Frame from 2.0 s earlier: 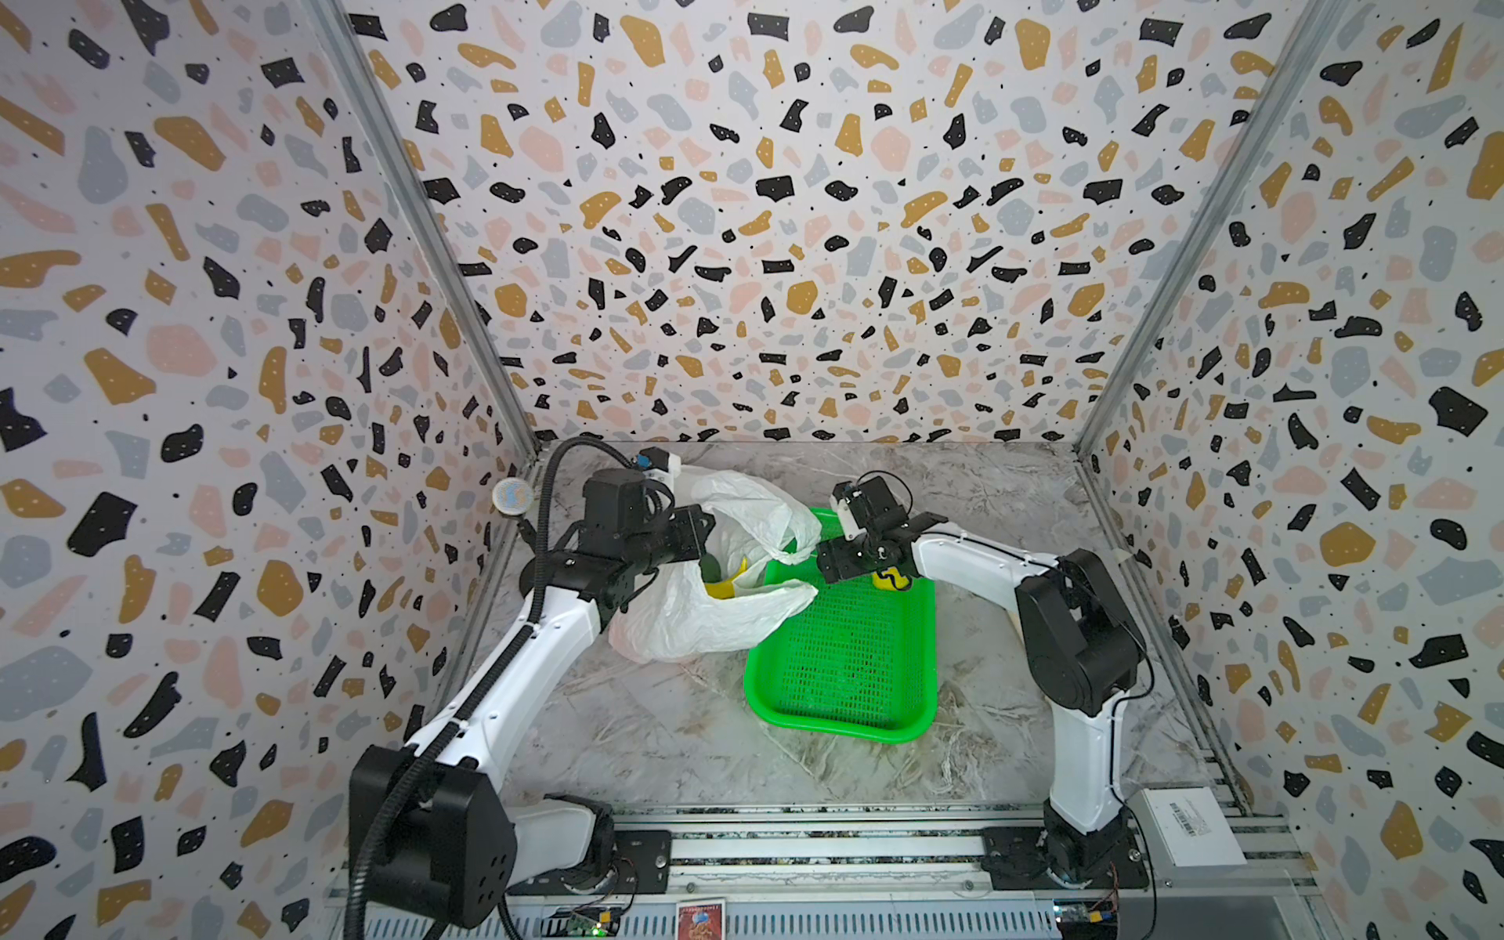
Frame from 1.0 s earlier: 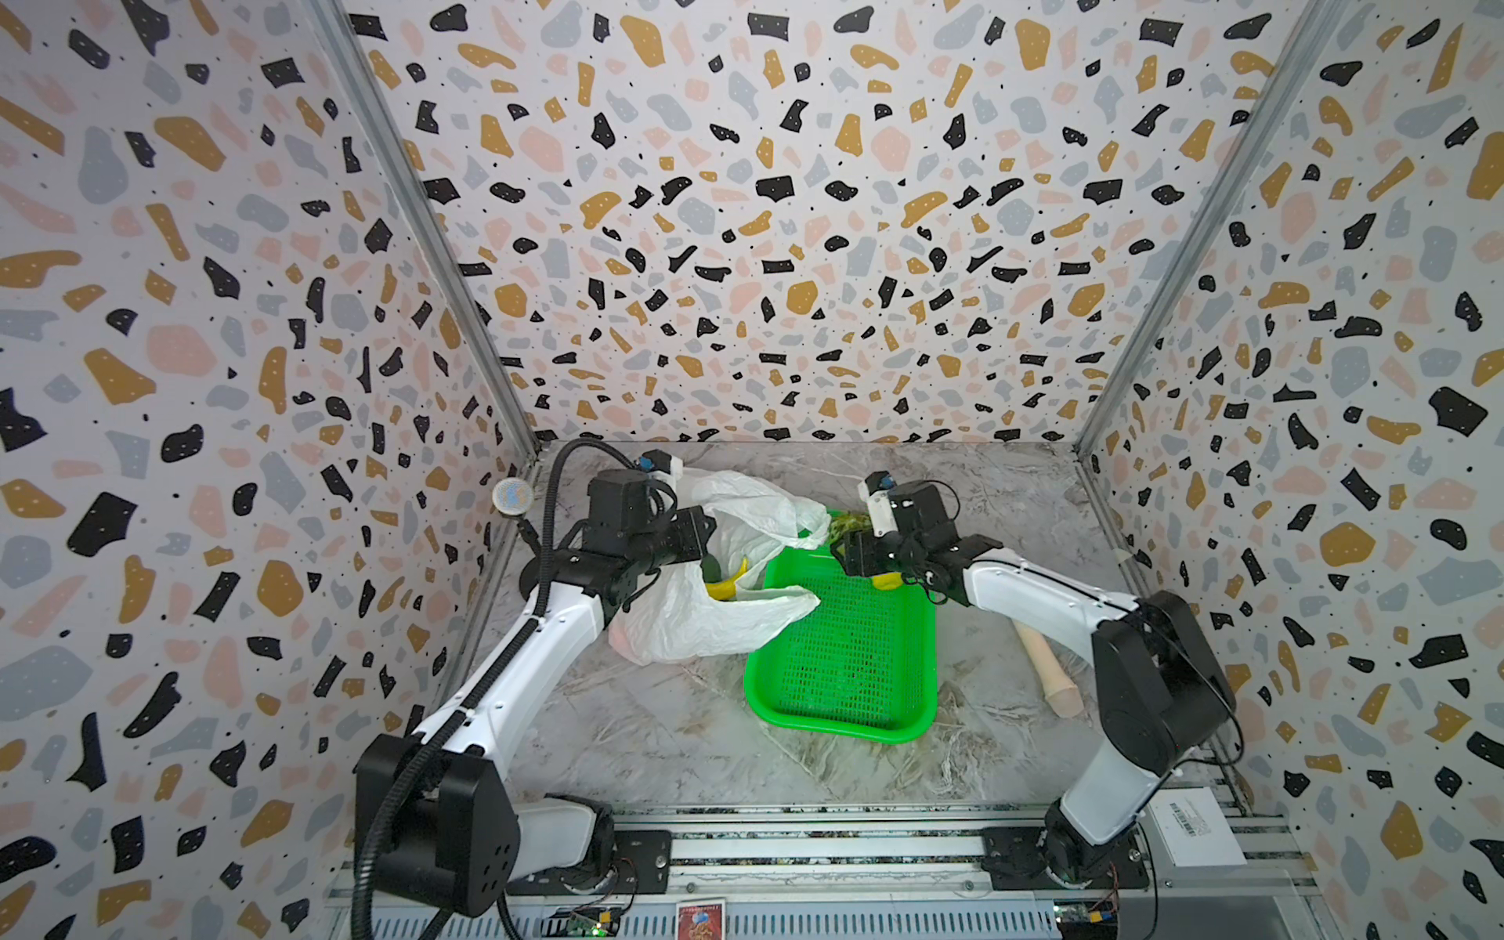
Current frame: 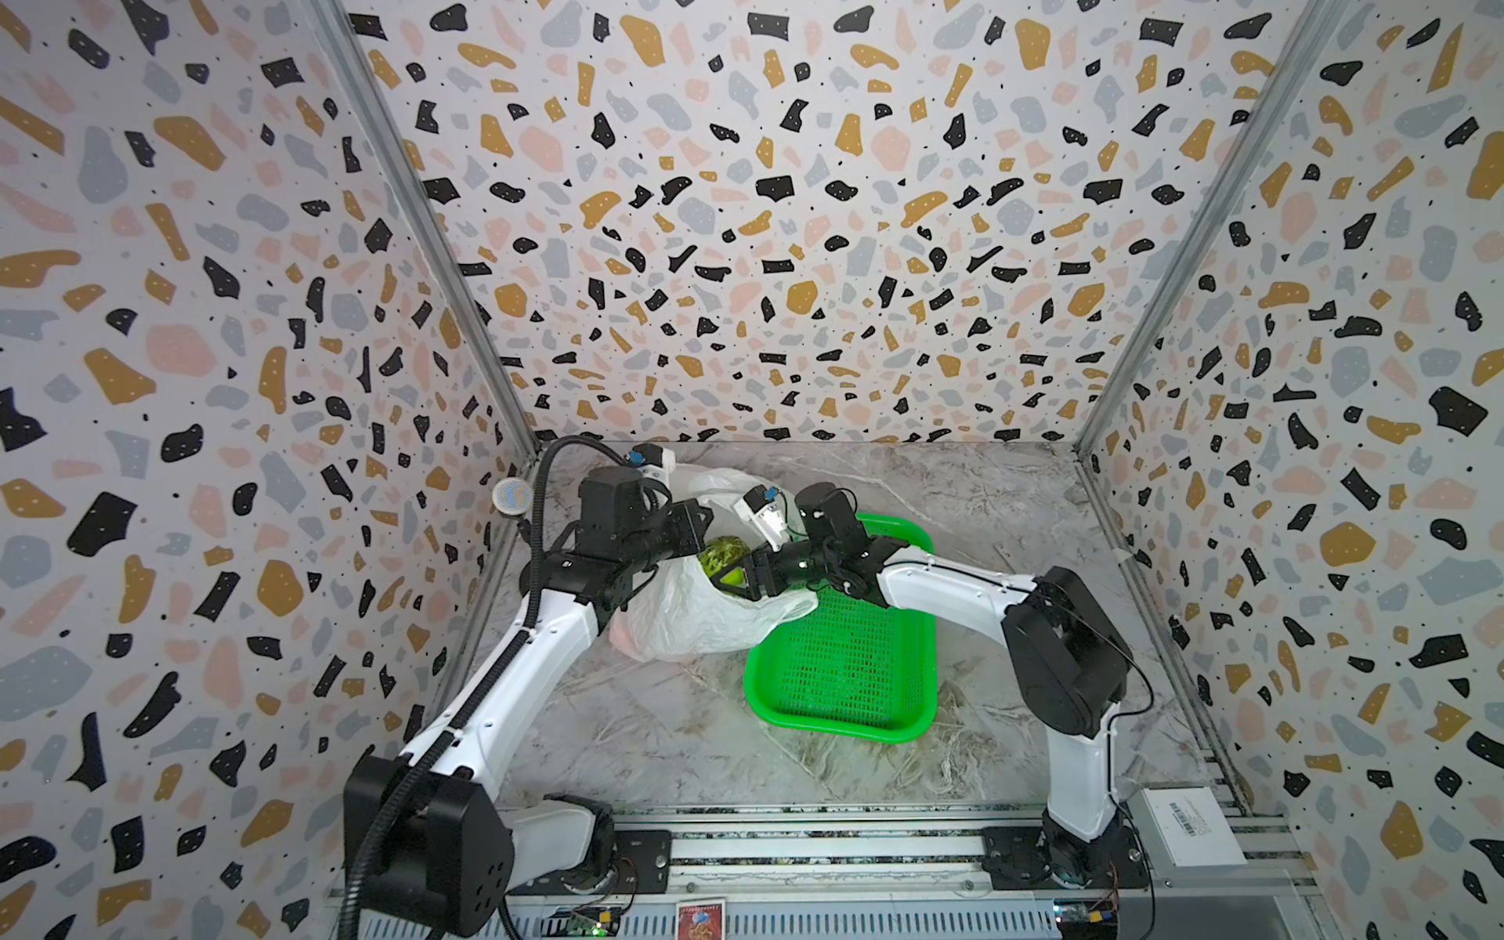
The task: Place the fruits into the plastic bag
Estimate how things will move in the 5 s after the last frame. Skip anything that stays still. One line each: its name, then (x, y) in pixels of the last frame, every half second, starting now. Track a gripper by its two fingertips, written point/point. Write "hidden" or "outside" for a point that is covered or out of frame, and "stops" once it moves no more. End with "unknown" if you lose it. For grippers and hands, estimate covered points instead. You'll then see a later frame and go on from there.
bumpy green fruit: (724, 559) (714, 540) (716, 528) stops
yellow lemon: hidden (884, 571) (884, 571) hidden hidden (867, 545) (784, 547) (748, 551) (734, 553) stops
right gripper: (733, 548)/(717, 583) (718, 523)/(733, 554) (834, 520)/(841, 556) (849, 542)/(850, 576) (846, 550)/(847, 583) (851, 544)/(852, 579) (793, 540)/(770, 566) (752, 535)/(752, 559) (734, 540)/(764, 567) (776, 599)/(814, 627) (793, 618)/(822, 637)

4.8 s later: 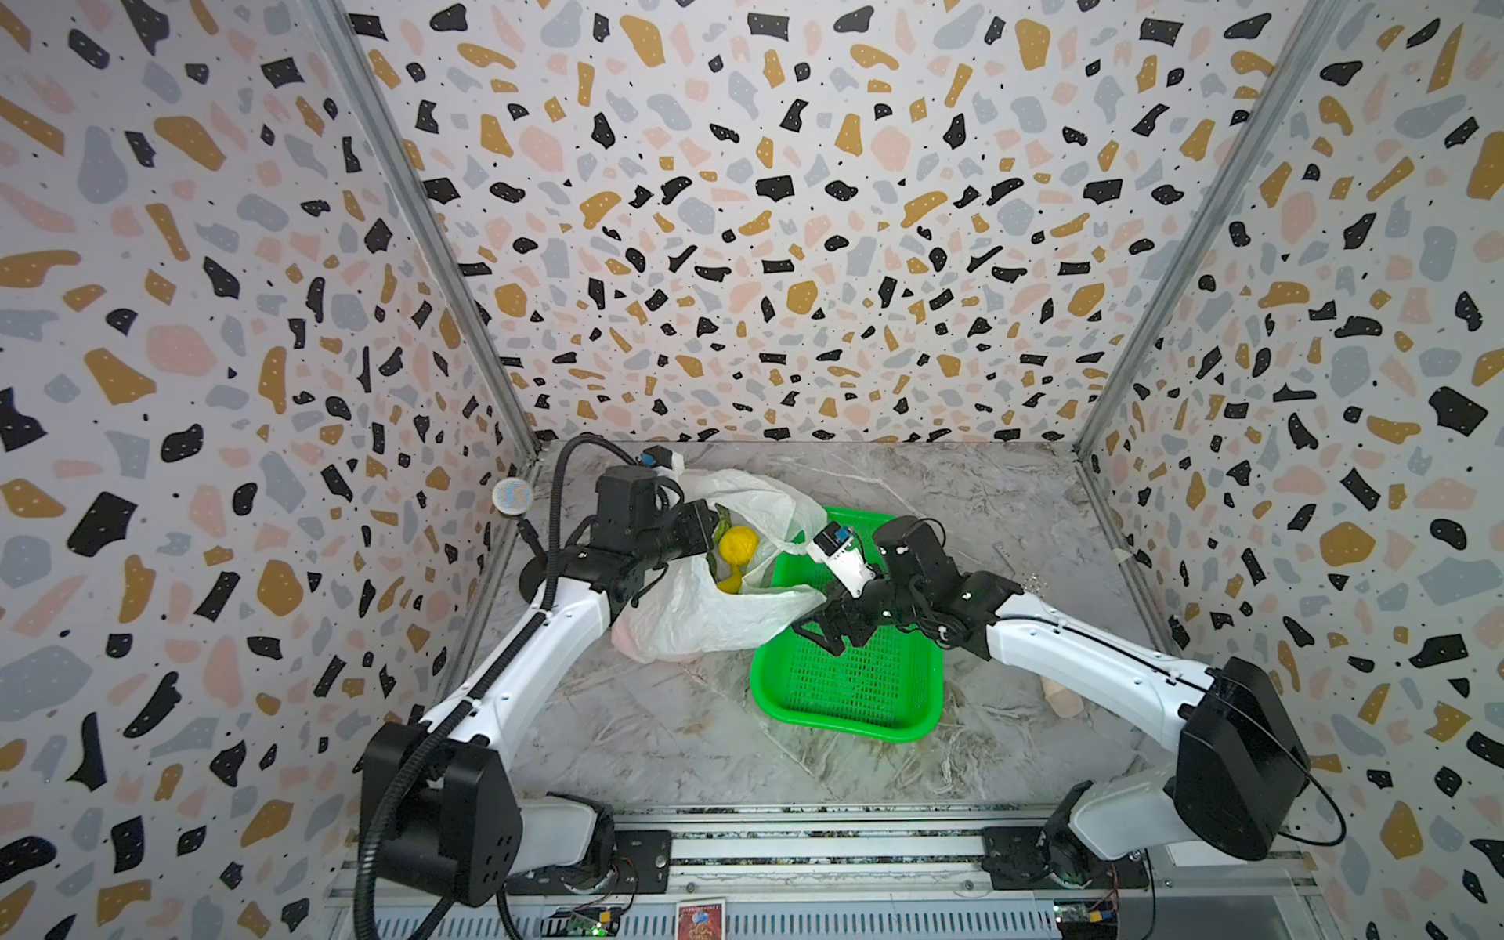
white plastic bag: (710, 569) (710, 569) (707, 552) (711, 543) (743, 549) (756, 559) stops
yellow lemon: (738, 545) (738, 545) (707, 517) (704, 517) (751, 532) stops
left gripper: (717, 512)/(717, 519) (717, 517)/(717, 524) (698, 512)/(698, 519) (694, 504)/(696, 512) (740, 507)/(740, 517) (725, 472)/(725, 510) (651, 496)/(665, 536) (616, 557)/(658, 566) (605, 574)/(648, 591) (577, 566)/(620, 574) (572, 566)/(616, 571)
right gripper: (792, 625)/(837, 653) (794, 606)/(799, 613) (778, 482)/(775, 491) (765, 483)/(764, 492) (832, 499)/(834, 509) (874, 487)/(878, 541) (1024, 541)/(1000, 580) (999, 583)/(987, 618) (988, 574)/(979, 616) stops

